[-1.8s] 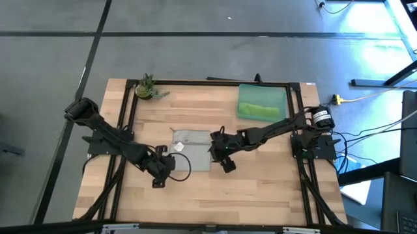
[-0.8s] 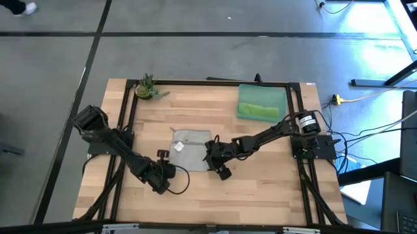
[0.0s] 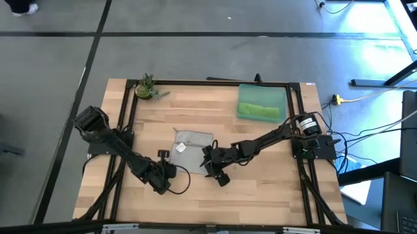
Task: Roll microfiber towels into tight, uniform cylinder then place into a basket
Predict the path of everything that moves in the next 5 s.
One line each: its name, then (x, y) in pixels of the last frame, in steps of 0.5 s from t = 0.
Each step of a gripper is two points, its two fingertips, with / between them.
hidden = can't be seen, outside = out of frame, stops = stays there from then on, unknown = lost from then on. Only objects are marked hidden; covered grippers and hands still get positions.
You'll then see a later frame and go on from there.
gray microfiber towel: (192, 152) (192, 152) (192, 152) (193, 152) (196, 151) (199, 147) (200, 144) (202, 141) (204, 138) stops
robot's left gripper: (171, 168)/(171, 170) (171, 168)/(171, 169) (171, 169)/(171, 169) (171, 169)/(171, 169) (178, 160)/(178, 160) (182, 145)/(182, 145) (181, 143)/(181, 143) (181, 146)/(181, 146) (184, 139)/(184, 139) (191, 128)/(191, 128) (192, 131)/(192, 131)
robot's right gripper: (205, 177)/(200, 167) (209, 176)/(205, 167) (208, 171)/(206, 167) (207, 170)/(207, 170) (206, 169)/(206, 168) (206, 169)/(206, 168) (204, 164)/(204, 163) (205, 151)/(205, 150) (214, 147)/(215, 146) stops

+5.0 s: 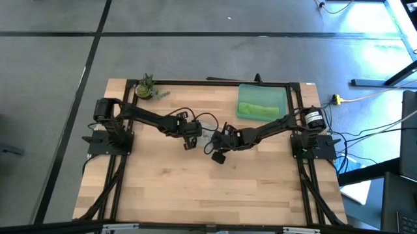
gray microfiber towel: (207, 136) (208, 135) (208, 135) (208, 135) (208, 140) (206, 148) (204, 150) (202, 152) stops
robot's left gripper: (192, 131)/(192, 131) (192, 132)/(192, 132) (192, 133)/(192, 133) (191, 131)/(192, 134) (188, 137)/(189, 140) (187, 149)/(187, 152) (186, 149)/(187, 152) (185, 146)/(185, 149) (186, 157)/(186, 160) (187, 161)/(187, 164) (187, 160)/(187, 164)
robot's right gripper: (216, 145)/(216, 144) (223, 140)/(223, 140) (223, 140)/(225, 138) (224, 143)/(228, 136) (225, 144)/(229, 136) (217, 164)/(218, 154) (217, 166)/(217, 157) stops

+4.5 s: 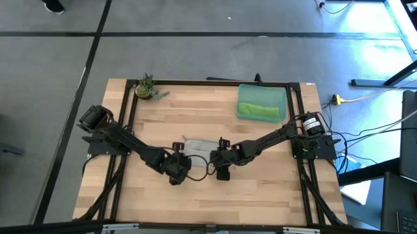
robot's left gripper: (187, 161)/(187, 164) (187, 160)/(187, 164) (187, 161)/(187, 164) (188, 162)/(188, 164) (184, 160)/(184, 165) (183, 161)/(183, 162) (185, 161)/(185, 161) (182, 157)/(182, 157) (187, 147)/(187, 147) (196, 141)/(196, 141) (185, 156)/(185, 156)

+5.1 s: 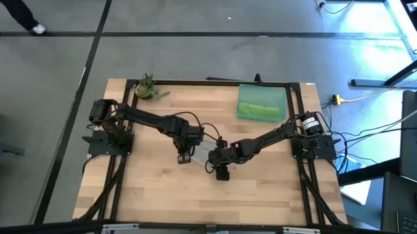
robot's left gripper: (187, 152)/(187, 153) (196, 141)/(196, 141) (198, 139)/(198, 139) (184, 159)/(184, 160) (189, 158)/(189, 159) (191, 152)/(191, 152) (193, 149)/(193, 150) (189, 163)/(189, 163) (187, 167)/(187, 167) stops

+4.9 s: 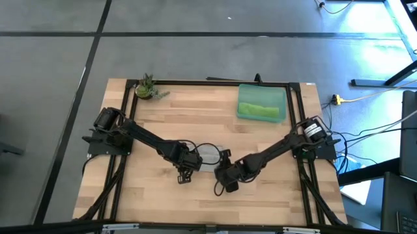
gray microfiber towel: (205, 159) (205, 159) (206, 157) (207, 151) (206, 146) (205, 144) (205, 144) (204, 143) (204, 141) (205, 137) (206, 135)
robot's left gripper: (187, 167)/(187, 167) (189, 167)/(189, 167) (188, 167)/(188, 167) (188, 167)/(188, 167) (189, 165)/(189, 166) (189, 165)/(189, 165) (190, 164)/(190, 164) (188, 156)/(188, 156) (189, 150)/(189, 150) (185, 139)/(185, 139) (187, 130)/(187, 130)
robot's right gripper: (220, 170)/(219, 164) (222, 171)/(222, 170) (219, 166)/(219, 165) (215, 151)/(215, 150) (213, 141)/(213, 141) (210, 135)/(210, 135) stops

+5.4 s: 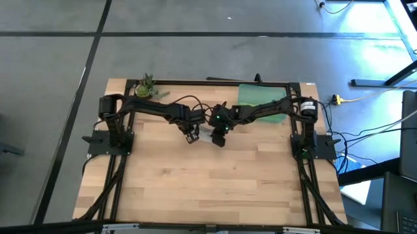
robot's left gripper: (189, 129)/(189, 129) (188, 132)/(188, 132) (188, 133)/(188, 133) (189, 133)/(189, 133) (188, 129)/(189, 132) (189, 123)/(191, 127) (194, 131)/(195, 134) stops
robot's right gripper: (214, 137)/(214, 137) (219, 133)/(219, 133) (220, 133)/(221, 133) (220, 134)/(221, 133) (220, 134)/(220, 133) (220, 134)/(220, 134) (220, 134)/(220, 134) (219, 136)/(220, 135) (220, 134)/(223, 130) (235, 124)/(239, 119) (231, 138)/(234, 132)

